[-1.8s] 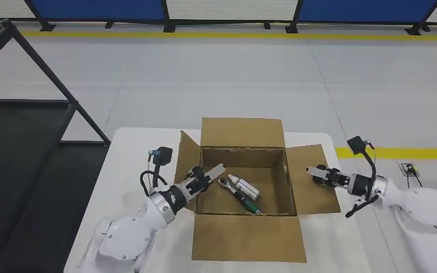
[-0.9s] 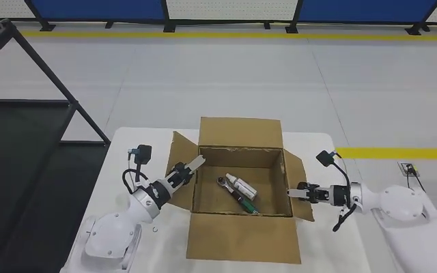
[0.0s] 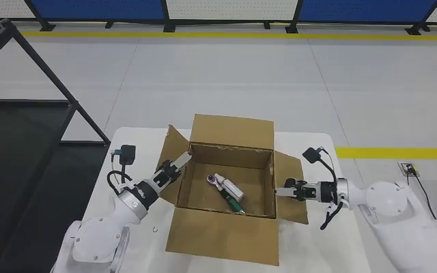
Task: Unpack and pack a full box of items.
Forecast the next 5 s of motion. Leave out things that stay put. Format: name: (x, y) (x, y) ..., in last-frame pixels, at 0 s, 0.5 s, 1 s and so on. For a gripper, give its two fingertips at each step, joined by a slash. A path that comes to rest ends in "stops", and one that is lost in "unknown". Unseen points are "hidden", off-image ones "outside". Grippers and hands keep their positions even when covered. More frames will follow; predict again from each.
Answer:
small white bottle: (231, 188) (231, 188) (231, 188) (231, 188) (231, 188) (231, 188) (230, 187) (228, 184) (225, 181) (223, 179) (225, 171)
robot's left gripper: (174, 166)/(189, 153) (160, 154)/(160, 141) (135, 159)/(124, 144) (138, 162)/(123, 149) stops
robot's right gripper: (276, 192)/(287, 186) (258, 189)/(273, 174) (254, 191)/(270, 175) (219, 200)/(244, 169) (215, 192)/(242, 166) (216, 195)/(242, 169) (222, 193)/(240, 174) (226, 191)/(242, 176) (222, 186)/(228, 179) (215, 181)/(221, 173) (223, 182)/(230, 174)

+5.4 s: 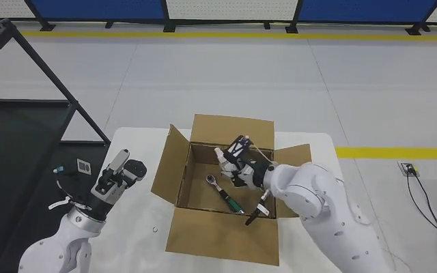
small white bottle: (226, 165) (307, 175) (346, 193) (335, 198) (325, 202) (322, 206) stops
robot's left gripper: (141, 164)/(124, 151) (141, 164)/(124, 151) (141, 164)/(124, 151) (141, 164)/(124, 151) (141, 164)/(124, 151) (141, 164)/(124, 151) (141, 164)/(124, 151) (141, 164)/(124, 151) (141, 164)/(124, 151) (141, 164)/(124, 151) (132, 163)/(108, 151)
robot's right gripper: (223, 172)/(230, 163) (312, 166)/(320, 162) (343, 185)/(350, 185) (325, 199)/(333, 199) (319, 203)/(327, 204) (317, 205)/(326, 206) (314, 206)/(328, 206) (311, 205)/(332, 206) (311, 205)/(332, 206) (314, 189)/(345, 190) (293, 176)/(331, 160)

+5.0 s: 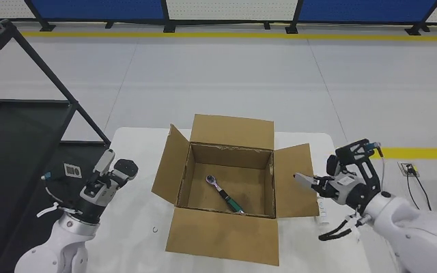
green-handled ratchet wrench: (225, 195) (225, 195) (225, 195) (225, 195) (224, 195) (224, 194) (223, 194) (223, 194) (223, 193) (224, 192) (228, 186)
robot's left gripper: (132, 163)/(108, 151) (112, 171)/(77, 163) (101, 174)/(60, 167) stops
robot's right gripper: (293, 176)/(331, 160) (230, 190)/(265, 165) (208, 190)/(242, 170) (207, 194)/(239, 174) (208, 195)/(237, 175) (213, 195)/(230, 184) (214, 190)/(228, 181) (216, 195)/(226, 188) (219, 195)/(225, 190) (220, 189)/(222, 187) (222, 187)/(224, 186)

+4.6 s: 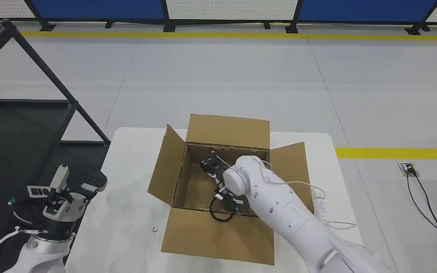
green-handled ratchet wrench: (225, 191) (229, 185) (238, 179) (250, 167) (341, 168) (342, 198) (315, 214) (306, 220) stops
robot's right gripper: (220, 189)/(222, 188) (226, 187)/(228, 186) (234, 177)/(236, 176) (245, 165)/(248, 163) (334, 165)/(337, 164) (336, 193)/(339, 193) (311, 211)/(313, 210) (303, 216)/(305, 216) (302, 215)/(304, 215) (296, 215)/(311, 213) (286, 197)/(300, 196)

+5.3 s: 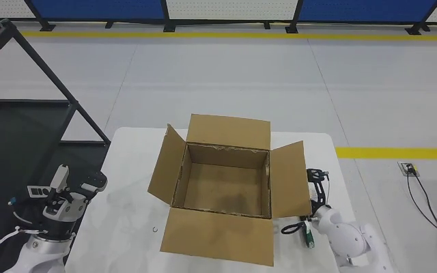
open cardboard box: (224, 182) (223, 182) (221, 182) (212, 182) (206, 182) stops
robot's right gripper: (276, 187)/(282, 187) (271, 184)/(271, 184) (263, 182)/(263, 182) (254, 181)/(254, 181) (259, 178)/(260, 178) (294, 193)/(317, 190) (290, 207)/(322, 199) (282, 220)/(318, 207) (292, 213)/(309, 209) (293, 215)/(309, 212) (296, 214)/(307, 212)

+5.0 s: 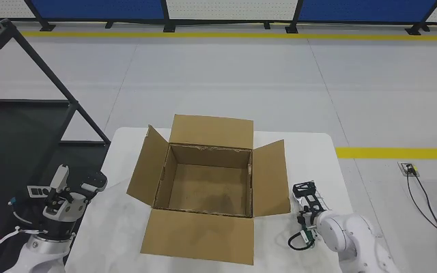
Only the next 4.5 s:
green-handled ratchet wrench: (304, 219) (303, 217) (307, 209) (306, 214) (304, 219) (304, 219) (303, 219) (302, 219) (303, 215) (314, 199)
robot's right gripper: (296, 214)/(307, 212) (298, 212)/(302, 211) (304, 200)/(306, 200) (307, 198)/(309, 198) (301, 210)/(303, 210) (297, 214)/(304, 213) (294, 210)/(306, 208) (293, 209)/(304, 208) (298, 208)/(299, 208) (311, 187)/(312, 187)

